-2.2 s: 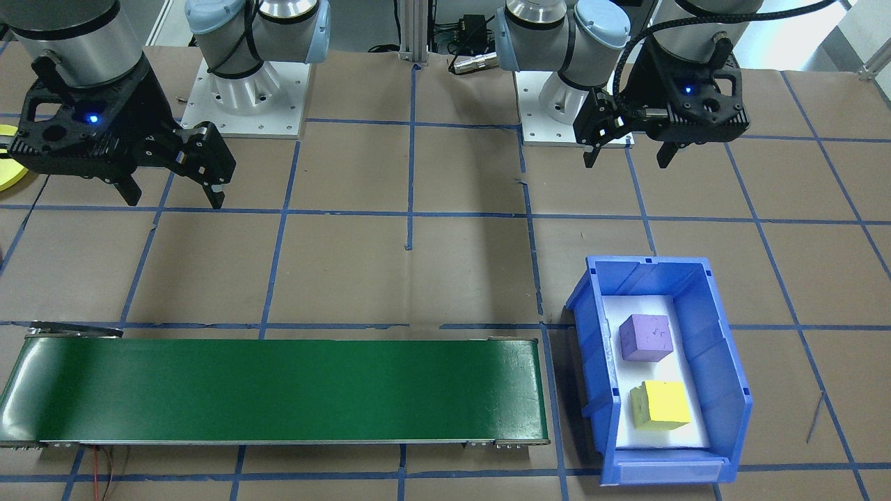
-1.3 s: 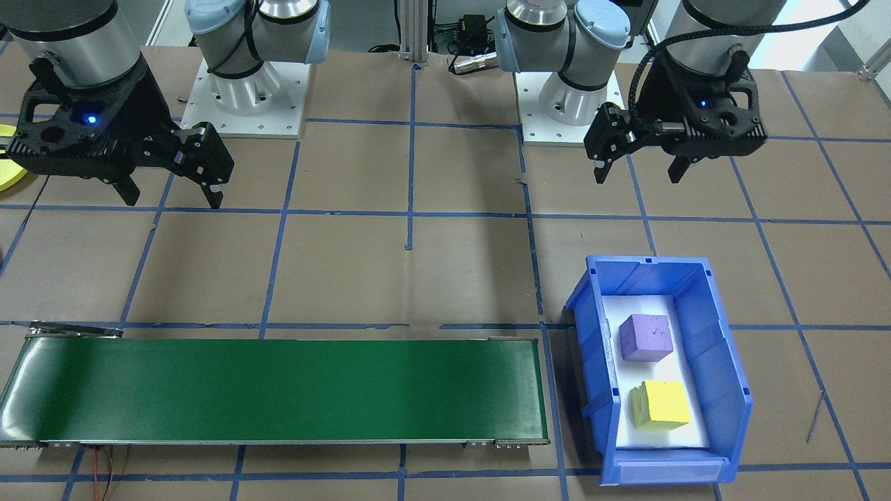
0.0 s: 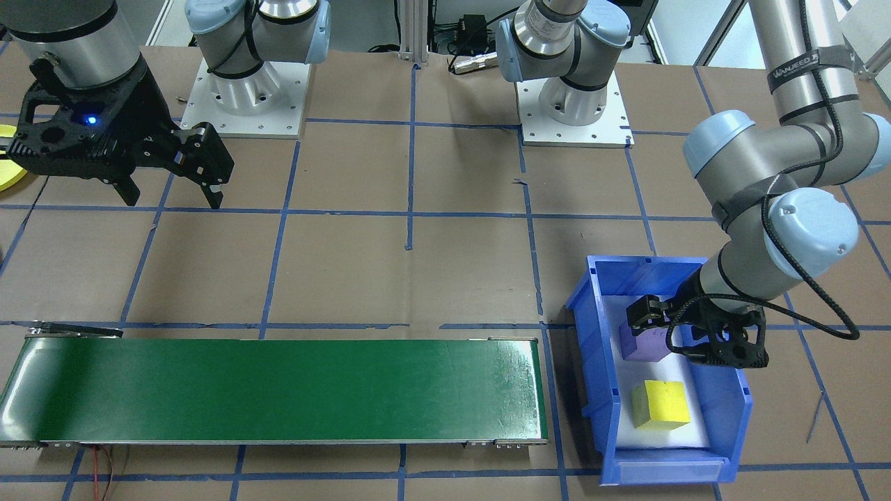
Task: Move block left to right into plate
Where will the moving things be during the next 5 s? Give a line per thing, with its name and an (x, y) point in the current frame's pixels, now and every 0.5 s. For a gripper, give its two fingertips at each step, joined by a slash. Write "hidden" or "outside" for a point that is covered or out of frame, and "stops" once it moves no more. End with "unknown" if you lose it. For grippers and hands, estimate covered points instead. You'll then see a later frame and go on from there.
purple cube: (646, 337) (646, 337) (638, 334) (624, 328) (610, 322) (538, 355) (511, 369) (503, 375) (486, 375) (466, 374) (444, 374)
robot's left gripper: (694, 335)/(638, 332) (667, 345)/(629, 343) (649, 341)/(632, 340) (669, 315)/(651, 315) (653, 309)/(633, 310) (542, 350)/(525, 350) (518, 372)/(495, 371) (531, 373)/(474, 368) (537, 369)/(477, 364) (615, 367)/(550, 363) (703, 392)/(637, 391)

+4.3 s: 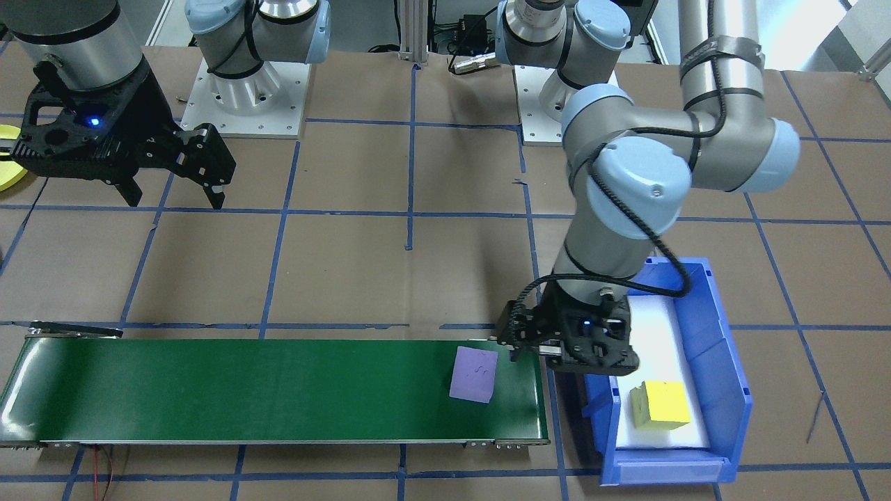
purple cube: (473, 374) (452, 374) (430, 374) (408, 374) (386, 375) (364, 375) (342, 376) (321, 376) (298, 376) (276, 376) (253, 376)
yellow cube: (661, 405) (661, 405) (661, 405) (662, 404) (673, 391) (683, 379) (643, 371) (556, 367) (517, 369) (490, 373) (465, 376)
robot's left gripper: (577, 361)/(512, 356) (679, 384)/(613, 383) (720, 400)/(657, 399) (697, 403)/(642, 404) (666, 404)/(644, 406) (686, 396)/(666, 397) (665, 351)/(644, 352) (572, 359)/(551, 359) (500, 373)/(479, 371) (517, 374)/(458, 366) (541, 357)/(479, 351)
robot's right gripper: (217, 203)/(141, 200) (218, 203)/(141, 200) (218, 203)/(141, 200) (218, 202)/(141, 200) (218, 202)/(141, 200) (218, 202)/(141, 200) (217, 203)/(140, 200) (203, 221)/(123, 219) (222, 298)/(148, 297) (221, 338)/(155, 337) (144, 363)/(94, 361)

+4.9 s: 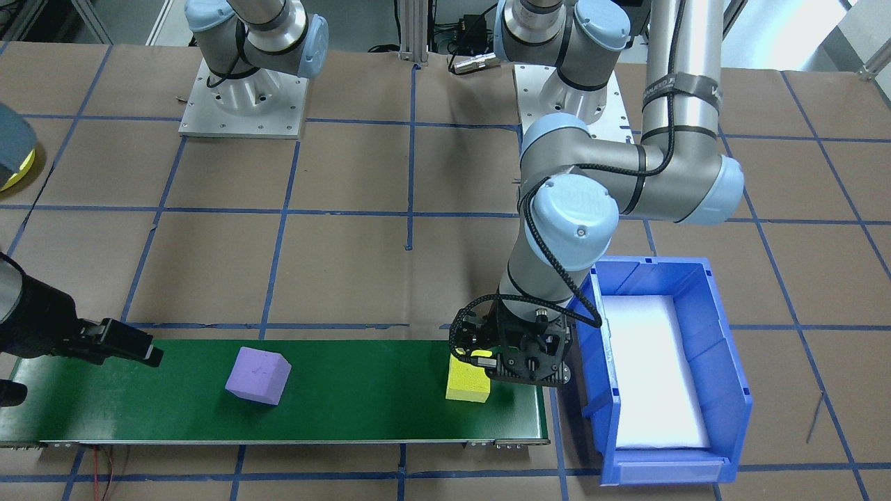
purple cube: (258, 376) (235, 376) (212, 376) (190, 376) (167, 376) (145, 376) (130, 376) (115, 376) (112, 377) (97, 373) (50, 361)
yellow cube: (469, 376) (447, 376) (424, 376) (402, 376) (379, 376) (357, 376) (335, 376) (314, 376) (292, 376) (271, 376) (249, 376)
robot's left gripper: (531, 363)/(470, 357) (609, 290)/(542, 290) (635, 192)/(566, 192) (645, 173)/(576, 175) (668, 163)/(597, 169) (675, 160)/(605, 167) stops
robot's right gripper: (159, 359)/(107, 358) (127, 362)/(82, 361) (128, 360)/(83, 359) (130, 359)/(85, 359) (131, 359)/(87, 358) (133, 361)/(89, 360) (133, 368)/(90, 367) (134, 370)/(91, 369) (136, 369)/(96, 369) (130, 369)/(120, 369) (86, 360)/(78, 360)

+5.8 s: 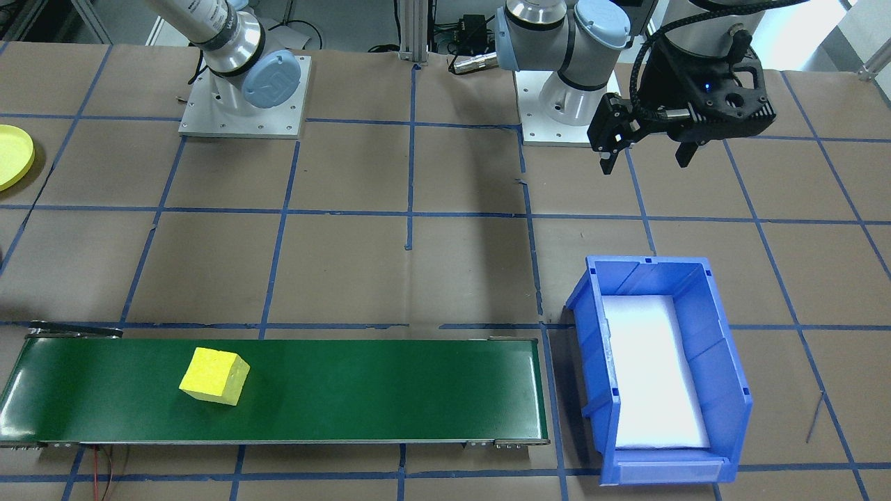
yellow cube: (214, 376) (192, 376) (171, 375) (150, 375) (129, 375) (110, 374) (90, 374) (71, 374) (47, 357) (23, 334) (10, 323)
robot's right gripper: outside outside outside outside outside (64, 353)/(21, 353) (85, 371)/(47, 367) (93, 382)/(56, 379) (92, 386)/(75, 384) (72, 364)/(53, 364) outside

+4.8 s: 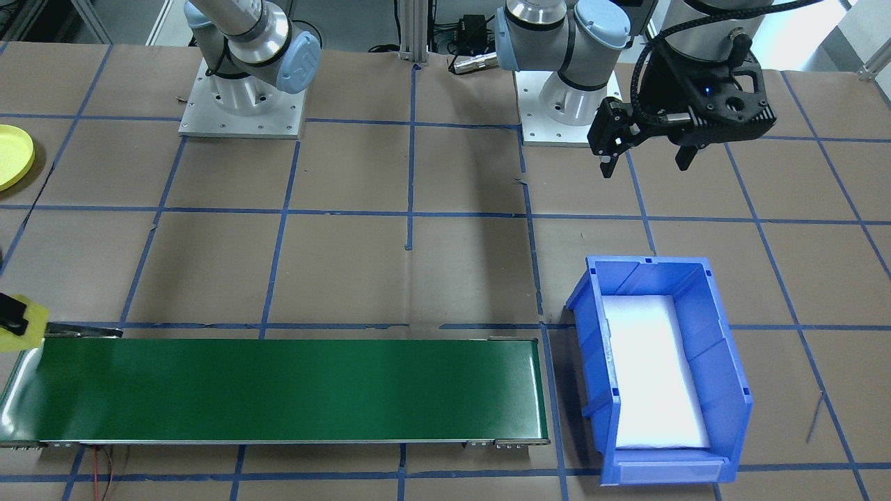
robot's right gripper: (33, 336)/(11, 338) outside outside outside outside outside outside outside (156, 165)/(79, 166) (254, 162)/(180, 157) (263, 171)/(188, 167)

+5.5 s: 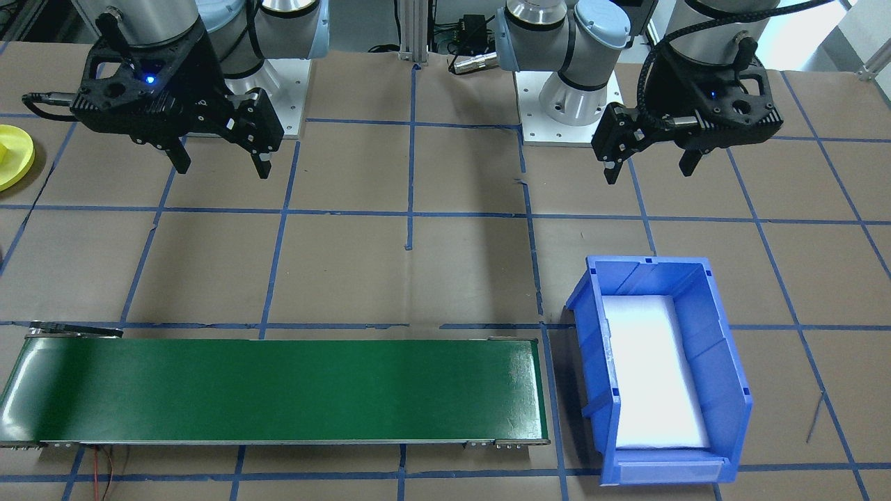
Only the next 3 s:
robot's left gripper: (683, 171)/(613, 178) (683, 174)/(614, 181) (654, 180)/(587, 182) (651, 178)/(583, 179) (645, 174)/(576, 174) stops
robot's right gripper: (263, 172)/(188, 168) (263, 175)/(188, 173) (271, 181)/(198, 179) stops

